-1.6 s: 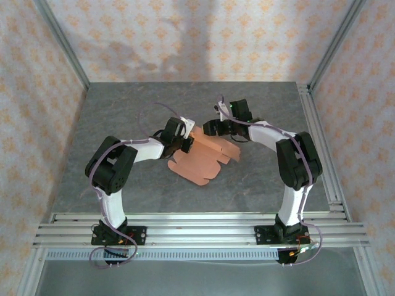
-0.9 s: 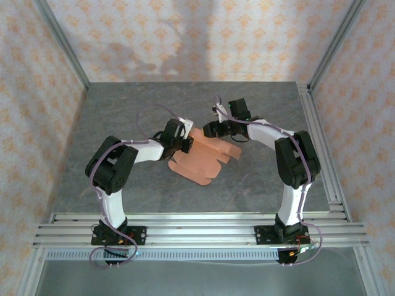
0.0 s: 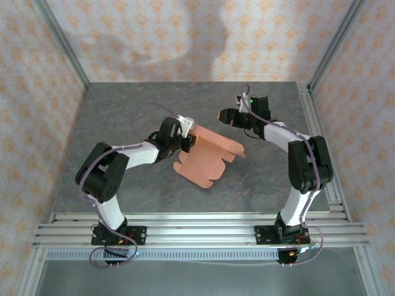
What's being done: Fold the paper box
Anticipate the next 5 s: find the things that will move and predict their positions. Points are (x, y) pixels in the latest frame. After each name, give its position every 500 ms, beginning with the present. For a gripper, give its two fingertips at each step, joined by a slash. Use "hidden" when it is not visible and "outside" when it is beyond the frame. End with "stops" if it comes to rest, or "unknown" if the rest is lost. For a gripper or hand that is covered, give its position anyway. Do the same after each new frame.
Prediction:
salmon-pink paper box: (207, 154) (205, 153) (204, 151) (201, 139) (198, 124) (197, 118) (198, 117) (199, 118) (199, 119) (199, 121) (200, 123)
robot's left gripper: (195, 137)/(195, 138) (196, 134)/(197, 134) (196, 133)/(197, 133) (186, 128)/(187, 128) (185, 122)/(186, 122) (188, 118)/(189, 117) (188, 118)/(189, 117) (188, 117)/(189, 117) (189, 118)/(189, 118) stops
robot's right gripper: (218, 116)/(225, 118) (203, 129)/(207, 129) (202, 129)/(206, 128) (218, 111)/(226, 114) (241, 105)/(246, 111) (220, 106)/(223, 110) (213, 105)/(217, 108) (216, 111)/(220, 113) (211, 109)/(213, 110) (211, 112)/(212, 113) (213, 115)/(213, 115)

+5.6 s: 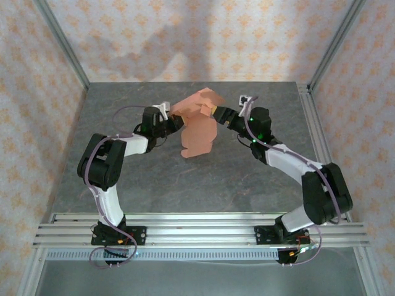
robot's left gripper: (183, 120)/(184, 119) (175, 118)/(176, 118) (174, 119)/(175, 119) (174, 120)/(175, 119) (173, 121)/(174, 121) (173, 121)/(174, 120) (174, 123)/(175, 122) (174, 127)/(174, 127) (172, 130)/(173, 130) (173, 131)/(173, 130) (177, 130)/(178, 129)
robot's right gripper: (213, 109)/(222, 112) (193, 98)/(207, 100) (180, 98)/(192, 99) (182, 100)/(187, 100) (184, 101)/(184, 101) (180, 100)/(188, 100) (195, 99)/(209, 98) (194, 113)/(206, 105) (189, 105)/(199, 97) (188, 109)/(199, 100) (224, 82)/(237, 80)

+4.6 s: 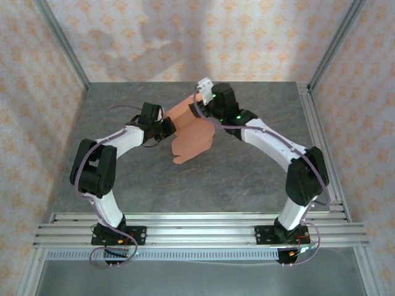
robot's right gripper: (192, 103)/(205, 95) (226, 84)/(236, 84) (207, 108)/(213, 106) (200, 116)/(205, 113) (199, 115)/(203, 111) (200, 111)/(202, 109) (198, 110)/(201, 108) (198, 109)/(202, 107) (198, 109)/(204, 104) (201, 106)/(202, 105) (199, 105)/(201, 104)

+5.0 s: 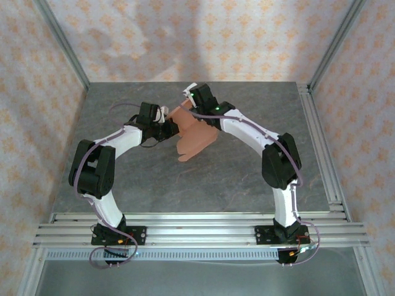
robot's right gripper: (199, 105)/(201, 104) (199, 105)/(200, 105) (196, 107)/(199, 104) (189, 105)/(202, 97) (199, 111)/(213, 104) (202, 107)/(210, 104) (198, 111)/(204, 108) (199, 110)/(207, 106) (197, 116)/(201, 113) (196, 114)/(201, 111) (199, 112)/(202, 110)

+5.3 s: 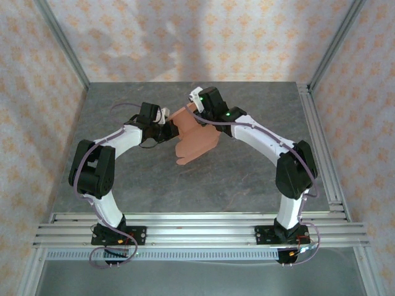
robot's right gripper: (199, 112)/(203, 108) (200, 111)/(203, 109) (202, 111)/(205, 108) (202, 110)/(207, 107) (203, 107)/(205, 105) (203, 106)/(205, 104) (202, 103)/(202, 102) (200, 102)/(201, 101) (195, 102)/(205, 96) (195, 102)/(209, 94) (196, 104)/(209, 96)

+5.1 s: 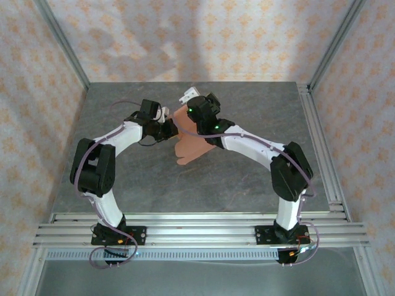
salmon-pink paper box: (194, 130) (191, 133) (182, 141) (170, 152) (163, 161) (160, 164) (160, 164) (160, 164) (170, 147) (177, 138) (183, 133)
robot's left gripper: (178, 133)/(178, 133) (178, 131)/(178, 131) (167, 131)/(168, 131) (149, 154)/(150, 154) (143, 163)/(148, 164) (138, 151)/(155, 156) (118, 132)/(143, 131) (111, 132)/(137, 129) (117, 131)/(142, 128) (125, 128)/(149, 126) (124, 139)/(147, 132)
robot's right gripper: (197, 105)/(209, 96) (194, 112)/(210, 101) (207, 104)/(224, 98) (201, 113)/(217, 107) (197, 116)/(213, 110) (191, 122)/(206, 114) (173, 141)/(185, 130) (162, 153)/(173, 141) (183, 140)/(197, 134) (208, 132)/(222, 132) (207, 142)/(218, 141)

